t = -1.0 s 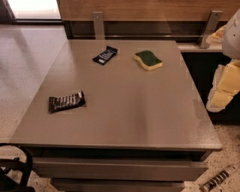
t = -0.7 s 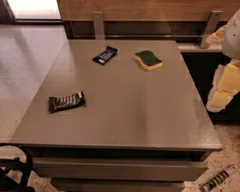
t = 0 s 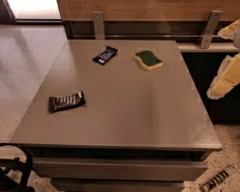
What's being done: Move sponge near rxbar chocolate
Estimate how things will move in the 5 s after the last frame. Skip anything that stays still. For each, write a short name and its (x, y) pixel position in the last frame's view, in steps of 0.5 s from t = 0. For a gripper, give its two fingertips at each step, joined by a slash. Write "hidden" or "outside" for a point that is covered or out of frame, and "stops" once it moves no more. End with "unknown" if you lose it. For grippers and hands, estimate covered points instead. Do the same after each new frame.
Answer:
white gripper with yellow fingers: (210, 96)/(218, 34) (196, 81)/(215, 30) (182, 67)/(208, 25) (178, 64)/(204, 26) (169, 61)/(196, 29) (159, 61)/(186, 34) (149, 62)/(175, 42) (145, 67)/(172, 49) (142, 71)/(169, 54) (139, 71)/(164, 55) (141, 67)/(158, 56)

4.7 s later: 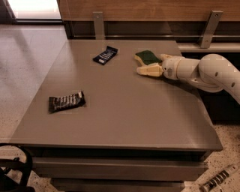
green and yellow sponge: (149, 60) (148, 58) (147, 58) (146, 57) (150, 56) (157, 56) (164, 59) (151, 65) (139, 71) (128, 79) (120, 94)
white gripper with yellow fingers: (138, 70)/(161, 56) (143, 66)/(157, 56) (144, 65)/(154, 57) (143, 65)/(153, 57) (147, 64)/(158, 56) (153, 64)/(165, 55) (160, 69)/(173, 57) (150, 76)/(161, 62) (140, 84)/(150, 67) (131, 93)/(139, 74) (125, 105)/(130, 87)

